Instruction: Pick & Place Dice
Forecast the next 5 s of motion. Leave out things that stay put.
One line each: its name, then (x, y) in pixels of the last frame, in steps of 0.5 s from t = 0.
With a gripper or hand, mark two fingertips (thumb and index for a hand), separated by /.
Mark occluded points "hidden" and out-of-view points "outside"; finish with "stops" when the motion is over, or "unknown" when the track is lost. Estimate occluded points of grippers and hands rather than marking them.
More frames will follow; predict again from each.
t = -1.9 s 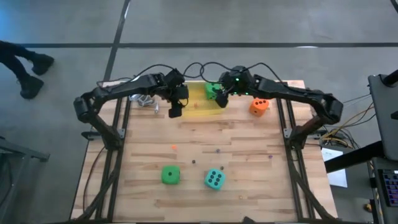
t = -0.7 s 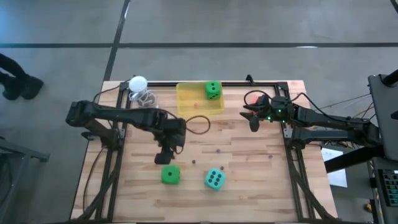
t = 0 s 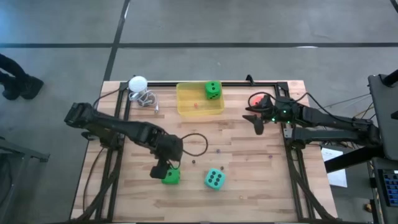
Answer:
large green die: (170, 175) (170, 175) (170, 175) (170, 175) (170, 177) (171, 179) (172, 179) (172, 179) (173, 176) (175, 170) (179, 159)
robot's left gripper: (174, 160)/(171, 168) (172, 157)/(170, 166) (172, 163)/(170, 171) (172, 164)/(170, 174) (172, 167)/(170, 178) (171, 171)/(169, 180) (173, 173)/(171, 177) (174, 173)/(172, 177) (173, 172)/(172, 174) (175, 166)/(175, 166) (177, 154)/(177, 154)
robot's right gripper: (243, 116)/(246, 110) (252, 119)/(254, 112) stops

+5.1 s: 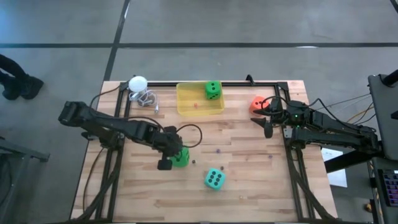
large green die: (180, 157) (181, 150) (181, 150) (186, 144) (182, 143) (182, 143) (182, 143) (182, 142) (182, 142) stops
robot's left gripper: (178, 153)/(178, 153) (179, 146)/(179, 146) (180, 146)/(180, 146) (183, 158)/(183, 158) (182, 151)/(182, 151) (184, 147)/(183, 152) (185, 142)/(184, 155) (186, 139)/(185, 151) (186, 137)/(186, 149) (183, 138)/(183, 149) (182, 137)/(182, 146)

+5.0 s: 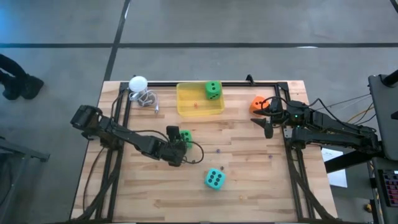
large green die: (183, 139) (183, 139) (183, 140) (185, 135) (188, 112) (189, 95) (189, 96) (188, 98) (188, 100) stops
hand on the left: outside outside outside outside outside outside (16, 7)/(21, 13) (18, 11)/(25, 16) (22, 15)/(30, 20) (26, 21)/(35, 26) (36, 38)/(39, 43)
hand on the right: outside outside outside outside outside (60, 6)/(65, 9) (72, 7)/(78, 12) (75, 10)/(80, 15) (74, 13)/(79, 18) (74, 15)/(78, 20) (72, 16)/(77, 21)
robot's left gripper: (182, 137)/(182, 146) (182, 140)/(182, 145) (183, 140)/(183, 145) (185, 137)/(185, 140) (187, 115)/(187, 117) (189, 94)/(189, 95) (188, 96)/(188, 96) (185, 96)/(185, 96) (185, 96)/(185, 96) (186, 96)/(186, 96) (182, 125)/(182, 130)

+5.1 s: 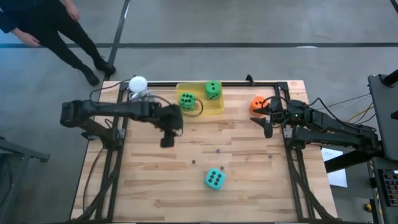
tiny orange die: (171, 147) (171, 147) (171, 147) (171, 147) (171, 147) (171, 147) hidden hidden hidden (192, 127) (192, 128)
hand on the left: (37, 40)/(39, 45) (38, 39)/(40, 43) (38, 39)/(40, 43) (39, 39)/(41, 43) (39, 39)/(41, 43) (37, 39)/(39, 43) (37, 39)/(39, 43) (45, 39)/(47, 43) (46, 37)/(49, 42) (44, 35)/(46, 40) (40, 34)/(42, 39)
robot's left gripper: (178, 130)/(178, 135) (169, 140)/(169, 148) (170, 141)/(169, 149) (171, 141)/(170, 149) (171, 141)/(171, 149) (171, 143)/(171, 150) (172, 144)/(171, 149) (171, 147)/(171, 148) (182, 142)/(182, 144) (193, 129)/(193, 130) (194, 127)/(194, 129)
robot's right gripper: (250, 119)/(252, 112) (241, 122)/(243, 115) (236, 122)/(238, 115) (236, 123)/(237, 116) (236, 123)/(237, 116) (236, 123)/(237, 116) (236, 123)/(237, 116) (236, 123)/(237, 116) (236, 124)/(237, 116) (232, 131)/(234, 121) (211, 131)/(213, 122)

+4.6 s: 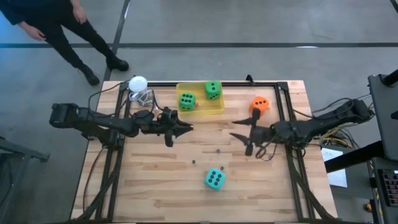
hand on the left: (44, 34)/(45, 39) (39, 34)/(41, 39) (39, 34)/(41, 39) (41, 34)/(43, 39) (41, 34)/(43, 39) (40, 34)/(42, 39) (37, 34)/(39, 40) (15, 36)/(16, 41) (25, 34)/(24, 39) (38, 32)/(38, 38) (35, 32)/(37, 39)
robot's left gripper: (194, 128)/(193, 129) (194, 128)/(194, 129) (194, 130)/(194, 131) (194, 131)/(193, 132) (193, 131)/(193, 133) (193, 131)/(193, 133) (193, 131)/(193, 133) (194, 128)/(192, 135) (194, 128)/(193, 134) (194, 125)/(193, 132) (194, 130)/(192, 137)
robot's right gripper: (229, 132)/(231, 122) (205, 130)/(208, 122) (192, 135)/(194, 126) (191, 132)/(193, 124) (190, 131)/(192, 124) (190, 131)/(191, 126) (190, 130)/(190, 129) (190, 130)/(191, 128) (190, 129)/(191, 127) (192, 127)/(192, 125) (197, 116)/(198, 115)

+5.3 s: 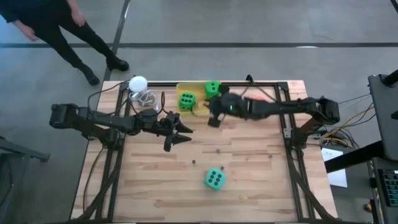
hand on the left: (33, 32)/(37, 40) (33, 32)/(37, 40) (33, 32)/(37, 39) (34, 32)/(37, 39) (37, 33)/(39, 39) (38, 33)/(40, 39) (38, 33)/(41, 39) (38, 33)/(40, 39) (36, 31)/(38, 36) (32, 25)/(35, 31) (25, 14)/(27, 19)
hand on the right: (75, 21)/(80, 27) (75, 21)/(80, 27) (75, 21)/(80, 26) (75, 21)/(80, 26) (75, 21)/(80, 26) (75, 20)/(80, 26) (75, 20)/(80, 26) (75, 20)/(80, 26) (76, 22)/(81, 27) (78, 27)/(84, 32) (55, 44)/(61, 49)
robot's left gripper: (193, 133)/(192, 140) (193, 133)/(192, 140) (193, 133)/(192, 140) (193, 133)/(192, 140) (193, 133)/(192, 140) (191, 133)/(190, 140) (185, 126)/(186, 133) stops
robot's right gripper: (204, 102)/(205, 100) (212, 101)/(213, 100) (216, 102)/(216, 101) (215, 103)/(217, 100) (212, 103)/(215, 98) (222, 94)/(224, 90) (248, 102)/(252, 96) (252, 108)/(257, 101) (255, 111)/(259, 103) stops

